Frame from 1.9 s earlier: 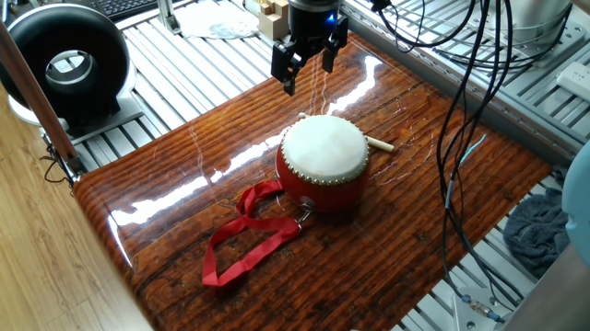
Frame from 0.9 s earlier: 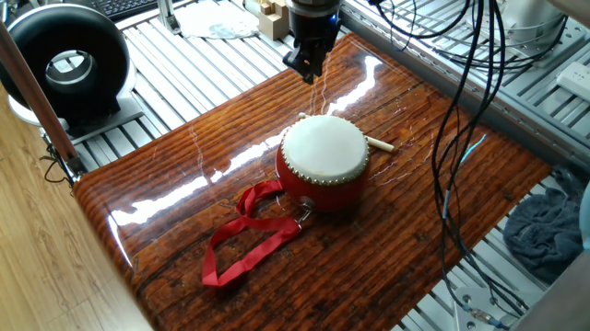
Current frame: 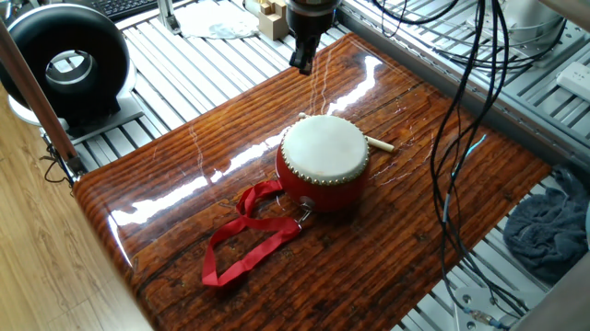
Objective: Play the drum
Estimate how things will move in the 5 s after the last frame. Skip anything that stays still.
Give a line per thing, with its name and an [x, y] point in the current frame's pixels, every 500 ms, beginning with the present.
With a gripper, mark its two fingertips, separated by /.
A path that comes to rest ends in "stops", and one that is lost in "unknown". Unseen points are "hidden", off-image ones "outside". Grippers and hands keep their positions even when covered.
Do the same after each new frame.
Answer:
gripper: [305, 75]/[306, 71] [309, 79]/[310, 76] [329, 82]/[329, 78] [342, 88]/[342, 84] [346, 95]/[346, 92] [347, 98]/[347, 95] [353, 92]/[353, 89] [360, 86]/[361, 82] [359, 92]/[359, 87] [359, 108]/[359, 103] [359, 119]/[361, 113]

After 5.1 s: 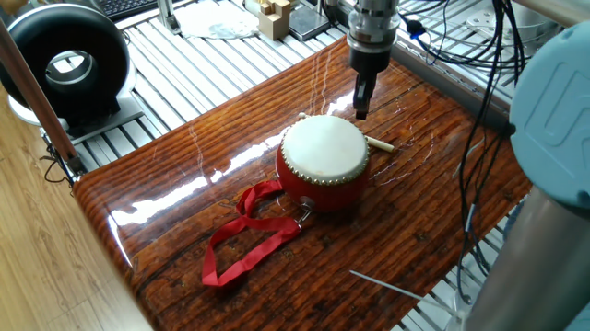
gripper: [359, 119]/[362, 113] [356, 122]/[359, 114] [361, 127]/[365, 118] [365, 133]/[369, 122] [369, 137]/[372, 127] [369, 142]/[372, 131] [368, 147]/[371, 136] [367, 148]/[370, 139] [367, 145]/[368, 141] [365, 142]/[365, 139] [362, 129]/[363, 126]

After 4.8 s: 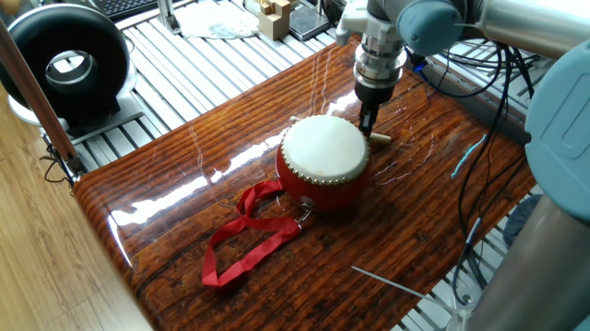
wooden drumstick: [341, 130] [333, 114] [324, 101] [310, 97] [306, 94] [307, 92] [312, 92] [314, 92] [306, 93] [313, 95] [331, 101]
gripper: [364, 139]/[364, 136] [360, 121]/[361, 118] [351, 108]/[351, 105] [337, 103]/[336, 100] [331, 97]/[330, 94] [333, 93]/[332, 90] [342, 89]/[341, 86] [346, 87]/[344, 84] [335, 86]/[333, 82] [342, 88]/[340, 85] [361, 91]/[359, 88]

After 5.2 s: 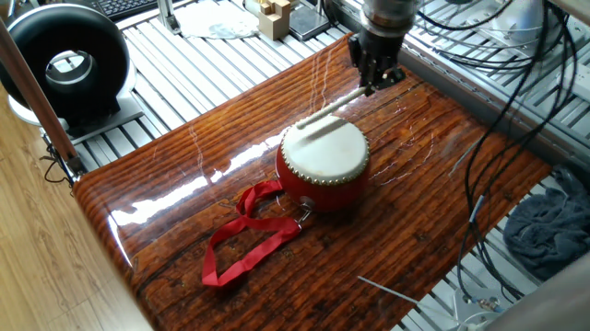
wooden drumstick: [338, 104] [347, 104] [355, 105] [362, 105] [357, 106] [357, 104] [364, 99] [366, 96] [373, 98] [379, 106] [378, 115]
gripper: [368, 93]/[365, 90] [380, 95]/[377, 92] [386, 94]/[383, 91] [389, 94]/[386, 91] [382, 97]/[379, 94] [379, 99]/[376, 96] [389, 97]/[386, 93] [391, 99]/[389, 96] [399, 102]/[398, 99] [409, 115]/[409, 112] [403, 125]/[404, 122]

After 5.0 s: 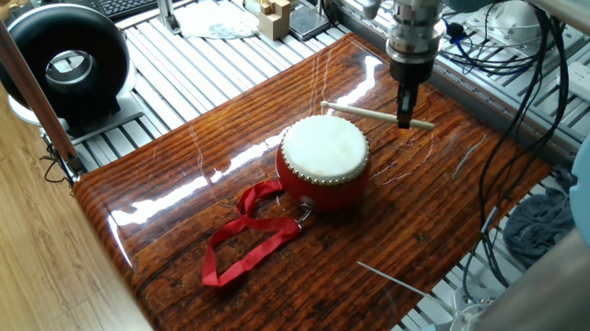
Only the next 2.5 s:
wooden drumstick: [378, 115] [372, 116] [366, 121] [363, 127] [362, 133] [361, 134]
gripper: [403, 125]/[404, 122] [396, 128]/[397, 125] [390, 133]/[391, 130] [386, 138]/[387, 135] [382, 143]/[386, 125] [384, 129]/[387, 118]

